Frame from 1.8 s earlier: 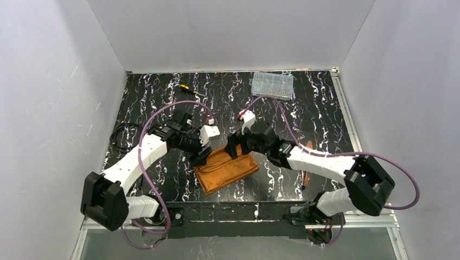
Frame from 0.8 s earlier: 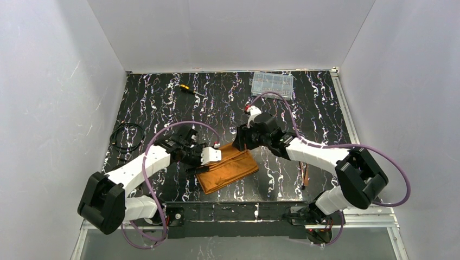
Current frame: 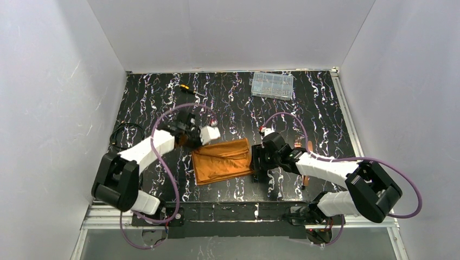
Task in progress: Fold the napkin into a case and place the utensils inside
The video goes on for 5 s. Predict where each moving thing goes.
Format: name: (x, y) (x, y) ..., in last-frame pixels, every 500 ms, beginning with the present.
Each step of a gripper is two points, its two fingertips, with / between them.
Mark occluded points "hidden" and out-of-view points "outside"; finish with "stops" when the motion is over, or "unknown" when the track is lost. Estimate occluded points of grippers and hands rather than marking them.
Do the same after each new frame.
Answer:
orange cloth napkin: (222, 161) (215, 154) (210, 150) (210, 150) (210, 150) (210, 152) (211, 153) (212, 153) (214, 148) stops
left gripper: (193, 148)/(198, 149) (185, 151)/(194, 150) (182, 153)/(192, 152) (187, 151)/(196, 150) (189, 145)/(198, 145) (187, 139)/(199, 139) (187, 144)/(199, 144) (191, 134)/(202, 134) (191, 127)/(199, 125) (187, 118)/(195, 116) (186, 130)/(195, 125)
right gripper: (253, 169)/(258, 177) (247, 162)/(253, 166) (239, 157)/(246, 159) (230, 161)/(236, 164) (231, 166)/(237, 169) (232, 168)/(238, 171) (234, 169)/(240, 172) (235, 169)/(241, 172) (236, 170)/(242, 173) (236, 170)/(242, 172) (235, 157)/(242, 159)

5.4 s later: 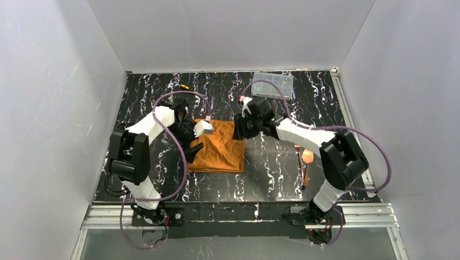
orange cloth napkin: (216, 146) (216, 146) (216, 146) (216, 146) (216, 146) (215, 146) (215, 147) (215, 147) (216, 150) (216, 154) (217, 157)
left gripper: (189, 162)/(201, 147) (190, 147)/(200, 139) (192, 133)/(199, 131) (193, 124)/(198, 125) (193, 124)/(198, 125) (193, 126)/(198, 127) (193, 126)/(198, 127) (192, 126)/(196, 126) (192, 135)/(197, 134) (192, 144)/(199, 142) (192, 153)/(200, 151)
right gripper: (235, 138)/(242, 139) (236, 134)/(243, 134) (237, 130)/(244, 130) (233, 131)/(241, 131) (222, 139)/(231, 139) (222, 144)/(231, 143) (222, 147)/(231, 146) (222, 146)/(231, 145) (223, 141)/(233, 142) (225, 137)/(235, 139) (226, 134)/(237, 137)

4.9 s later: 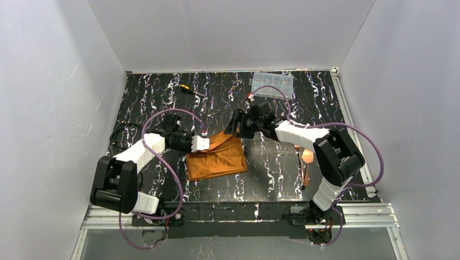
orange cloth napkin: (217, 157) (217, 158) (218, 158) (218, 158) (217, 159) (217, 162) (217, 164) (216, 165) stops
left gripper: (192, 152)/(200, 149) (193, 161)/(200, 157) (194, 164)/(199, 158) (194, 164)/(199, 159) (194, 165)/(199, 159) (191, 169)/(198, 152) (187, 168)/(199, 156) (187, 162)/(200, 153) (187, 160)/(199, 151) (187, 161)/(196, 155) (186, 163)/(195, 158)
right gripper: (226, 133)/(236, 136) (227, 124)/(237, 126) (230, 124)/(239, 125) (234, 131)/(239, 132) (236, 135)/(241, 136) (237, 140)/(242, 141) (239, 145)/(244, 146) (239, 148)/(244, 150) (240, 151)/(245, 152) (241, 152)/(246, 153) (243, 155)/(248, 156)

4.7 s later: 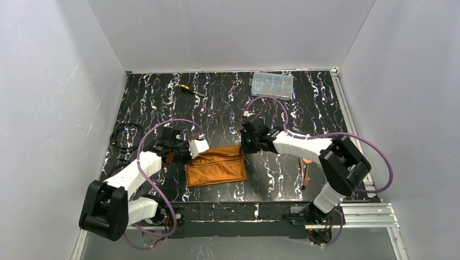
left gripper: (187, 162)/(195, 157) (186, 164)/(194, 159) (187, 167)/(199, 157) (186, 163)/(195, 156) (186, 162)/(193, 158) (187, 167)/(192, 162) (187, 173)/(192, 166) (187, 175)/(193, 168) (185, 172)/(194, 167) (184, 168)/(196, 163) (186, 166)/(194, 162)
right gripper: (241, 152)/(246, 153) (244, 158)/(249, 159) (242, 159)/(247, 159) (243, 160)/(248, 162) (244, 163)/(249, 164) (237, 164)/(243, 164) (224, 164)/(233, 162) (214, 169)/(224, 166) (213, 172)/(221, 170) stops

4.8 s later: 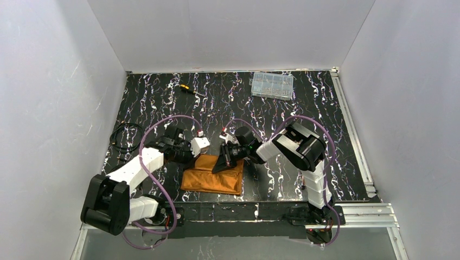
left gripper: (186, 167)/(194, 162) (185, 166)/(192, 162) (181, 166)/(190, 162) (175, 172)/(186, 169) (178, 182)/(186, 178) (180, 192)/(187, 186) (182, 192)/(188, 187) (182, 192)/(189, 186) (182, 187)/(188, 181) (181, 191)/(188, 185) (182, 192)/(189, 186)
right gripper: (213, 172)/(221, 170) (213, 172)/(221, 170) (213, 172)/(221, 170) (212, 171)/(220, 169) (207, 164)/(215, 163) (203, 158)/(211, 157) (203, 163)/(211, 161) (203, 167)/(211, 165) stops

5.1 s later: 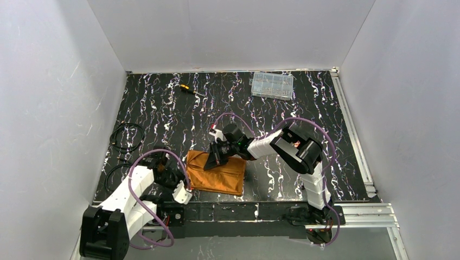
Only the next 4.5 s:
orange cloth napkin: (215, 172) (218, 175) (220, 175) (221, 175) (223, 175) (225, 176) stops
left gripper: (183, 192)/(189, 186) (185, 189)/(191, 182) (187, 188)/(193, 181) (188, 186)/(195, 179) (190, 184)/(197, 176) (191, 179)/(199, 165) (192, 173)/(201, 155) (192, 173)/(202, 155) (193, 177)/(202, 163) (194, 181)/(202, 172)
right gripper: (204, 169)/(212, 167) (207, 171)/(215, 169) (208, 171)/(216, 169) (209, 170)/(217, 169) (211, 170)/(218, 169) (214, 171)/(222, 169) stops

